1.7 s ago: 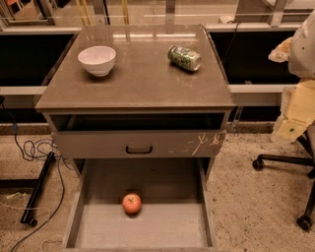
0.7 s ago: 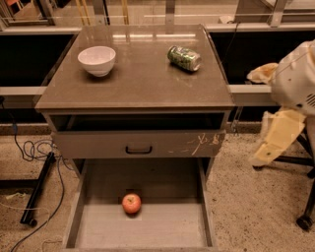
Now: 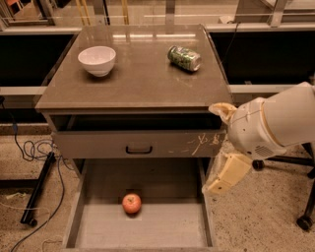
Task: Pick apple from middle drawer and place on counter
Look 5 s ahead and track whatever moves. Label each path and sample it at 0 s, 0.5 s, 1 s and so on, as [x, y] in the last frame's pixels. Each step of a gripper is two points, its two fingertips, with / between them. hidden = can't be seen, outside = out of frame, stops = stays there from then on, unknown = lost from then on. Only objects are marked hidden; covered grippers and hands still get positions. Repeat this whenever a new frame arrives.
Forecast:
robot gripper: [203, 191]/[209, 108] [191, 202]/[200, 120] [179, 212]/[190, 132] [166, 213]/[179, 140] [154, 215]/[167, 148] [145, 217]/[158, 154] [143, 219]/[156, 155] [141, 226]/[154, 167] [137, 224]/[148, 170] [136, 223]/[148, 172] [139, 227]/[153, 178]

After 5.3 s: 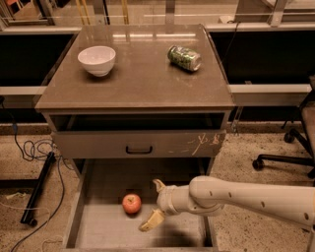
red apple: [131, 203] [131, 203] [131, 203] [131, 203] [131, 203] [131, 204] [130, 205] [130, 205] [130, 204] [131, 202] [135, 197]
robot gripper: [140, 229]/[154, 181] [136, 227]/[152, 181] [132, 225]/[151, 181] [128, 224]/[148, 182] [124, 226]/[143, 184] [121, 223]/[138, 186] [123, 215]/[131, 193] [123, 214]/[131, 193] [123, 214]/[131, 193] [124, 212]/[132, 191] [127, 207]/[135, 185]

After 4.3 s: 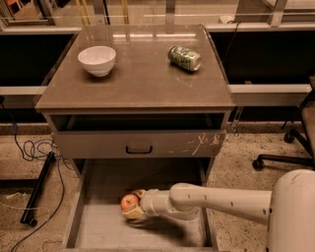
red apple: [130, 203] [134, 198] [138, 194] [142, 187] [149, 178] [150, 169] [152, 161] [157, 139] [160, 121] [159, 107] [151, 94]
robot gripper: [123, 213]/[130, 192] [126, 209]/[134, 187] [130, 204]/[138, 182] [134, 198]/[142, 175] [140, 188]/[149, 164] [141, 181]/[150, 156] [142, 173]/[151, 147] [146, 153]/[155, 123] [148, 137]/[158, 104] [147, 122]/[157, 89] [141, 108]/[149, 78]

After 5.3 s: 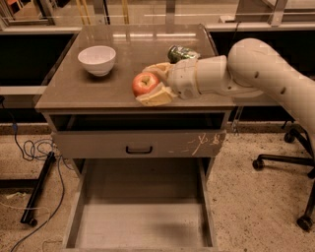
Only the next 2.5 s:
red apple: [146, 85] [138, 78] [136, 77] [136, 78] stops
robot gripper: [136, 99]/[143, 71] [129, 90]/[136, 65] [127, 88]/[134, 63] [127, 88]/[134, 65] [127, 90]/[134, 67] [127, 92]/[135, 68]

